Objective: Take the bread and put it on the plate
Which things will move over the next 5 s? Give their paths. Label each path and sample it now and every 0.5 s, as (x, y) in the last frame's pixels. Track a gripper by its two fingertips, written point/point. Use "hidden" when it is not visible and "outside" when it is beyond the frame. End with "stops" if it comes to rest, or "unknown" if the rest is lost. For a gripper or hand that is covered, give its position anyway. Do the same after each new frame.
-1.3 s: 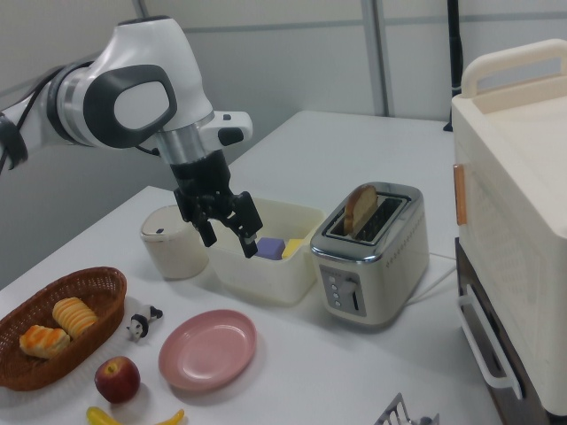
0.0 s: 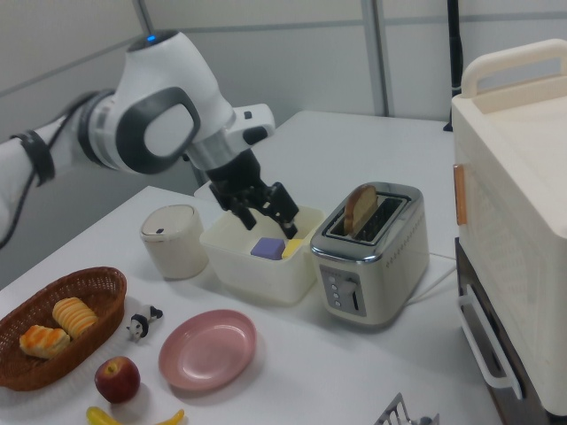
slice of bread: (361, 223) (361, 223) (361, 223) (358, 209) (353, 172) (348, 136) (280, 197) (214, 260) (209, 297) (205, 332) (218, 335)
gripper: (293, 234)/(256, 227) (336, 231)/(302, 226) (365, 217)/(336, 215) (357, 212)/(352, 211) (352, 168)/(348, 168) (337, 126)/(333, 125) (286, 168)/(282, 167) (215, 240)/(211, 239) (187, 276)/(182, 275) (205, 311)/(179, 306) (230, 311)/(190, 307)

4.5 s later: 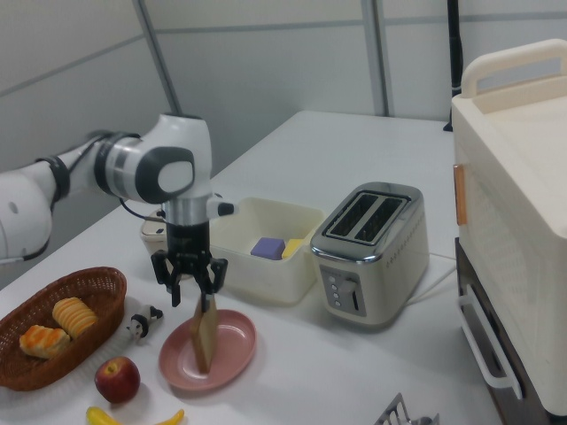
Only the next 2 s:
slice of bread: (205, 332) (217, 335) (230, 338) stops
gripper: (205, 310)/(179, 306) (230, 311)/(189, 307) (243, 315)/(202, 312) (259, 291)/(221, 288) (276, 259)/(239, 249)

